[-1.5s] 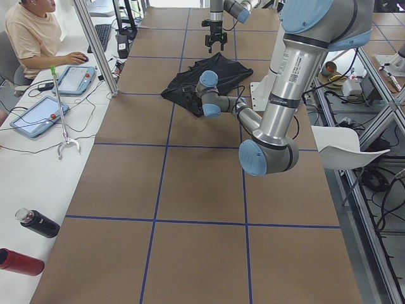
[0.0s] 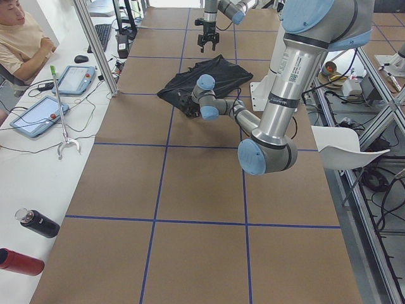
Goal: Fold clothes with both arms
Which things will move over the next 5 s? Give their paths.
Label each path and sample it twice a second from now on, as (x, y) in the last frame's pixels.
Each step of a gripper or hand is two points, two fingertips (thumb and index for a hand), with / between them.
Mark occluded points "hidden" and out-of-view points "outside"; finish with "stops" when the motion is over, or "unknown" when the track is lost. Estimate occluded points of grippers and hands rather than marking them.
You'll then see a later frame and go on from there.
black shirt: (205, 84) (192, 88) (180, 92) stops
hand on the left: (44, 40)/(49, 39) (43, 45)/(48, 47) (42, 51)/(48, 54) (42, 53)/(48, 57) (43, 55)/(49, 59) (42, 57)/(48, 60) stops
robot's left gripper: (186, 113)/(186, 113) (153, 104)/(153, 104) (135, 97)/(135, 97) (132, 96)/(132, 92) (138, 103)/(137, 92) (138, 103)/(138, 92) (138, 103)/(138, 92) (138, 103)/(138, 92) (138, 105)/(138, 93) (139, 104)/(138, 93) (154, 103)/(152, 91)
robot's right gripper: (203, 53)/(213, 51) (201, 52)/(211, 50) (195, 52)/(206, 51) (194, 55)/(204, 54) (206, 68)/(215, 66) (216, 75)/(224, 73) (216, 78)/(223, 75) (215, 80)/(221, 77) (215, 79)/(218, 78) (215, 78)/(215, 78) (217, 73)/(217, 73)

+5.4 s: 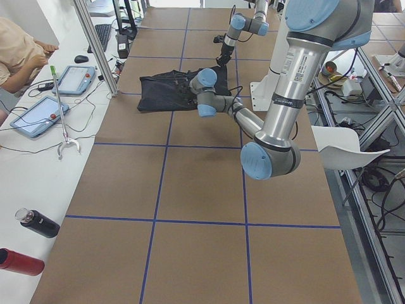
black shirt: (184, 90) (185, 90) (186, 89) (187, 89) (187, 89) (187, 89) (188, 89) (192, 89) (198, 88) (204, 87) (199, 87)
hand on the left: (41, 56)/(47, 60) (41, 56)/(47, 60) (41, 56)/(47, 60) (38, 54)/(43, 56) (36, 52)/(42, 54) (39, 53)/(45, 56) (39, 53)/(45, 56) (39, 53)/(46, 57) (40, 55)/(47, 58) stops
robot's left gripper: (192, 102)/(188, 90) (220, 103)/(214, 94) (227, 107)/(222, 98) (229, 107)/(225, 100) (230, 107)/(226, 101) (231, 107)/(227, 101) (231, 106)/(228, 102) (230, 102)/(230, 102) (236, 99)/(236, 99) (245, 90)/(245, 90) (236, 84)/(236, 84)
robot's right gripper: (219, 70)/(220, 70) (221, 69)/(221, 69) (221, 69)/(221, 69) (221, 69)/(221, 69) (221, 69)/(221, 69) (221, 69)/(221, 69) (221, 69)/(221, 69) (221, 69)/(221, 69) (228, 64)/(228, 64) (239, 61)/(239, 61) (232, 57)/(232, 56)

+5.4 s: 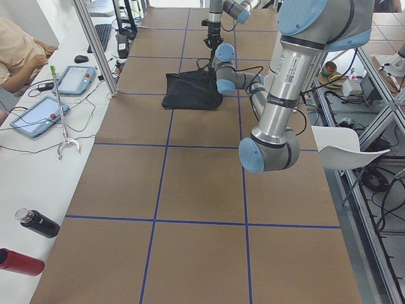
black shirt: (195, 87) (190, 87) (187, 87) (184, 87) stops
robot's left gripper: (211, 81)/(211, 80) (189, 88)/(188, 88) (175, 92)/(174, 92) (165, 95)/(165, 95) (147, 105)/(145, 98) (149, 104)/(147, 96) (157, 114)/(158, 105) (161, 145)/(167, 136) (166, 191)/(178, 176) (171, 203)/(183, 185) (177, 191)/(186, 173)
robot's right gripper: (211, 55)/(211, 55) (193, 59)/(193, 59) (182, 62)/(182, 62) (173, 66)/(174, 66) (155, 65)/(163, 64) (151, 57)/(163, 55) (162, 37)/(170, 34) (181, 17)/(185, 13) (198, 10)/(199, 6) stops

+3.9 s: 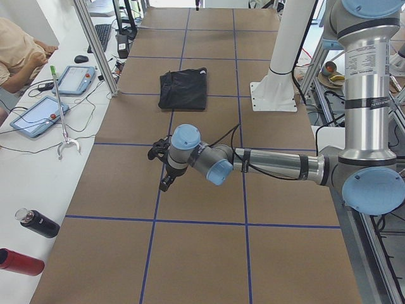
robot's left gripper: (165, 185)/(175, 173) (171, 202)/(182, 185) (175, 194)/(185, 175) (177, 198)/(188, 178) (177, 205)/(187, 185) (177, 205)/(187, 184) (178, 204)/(187, 183) (176, 198)/(186, 178) (176, 186)/(186, 167) (186, 179)/(196, 160) (185, 174)/(196, 156)

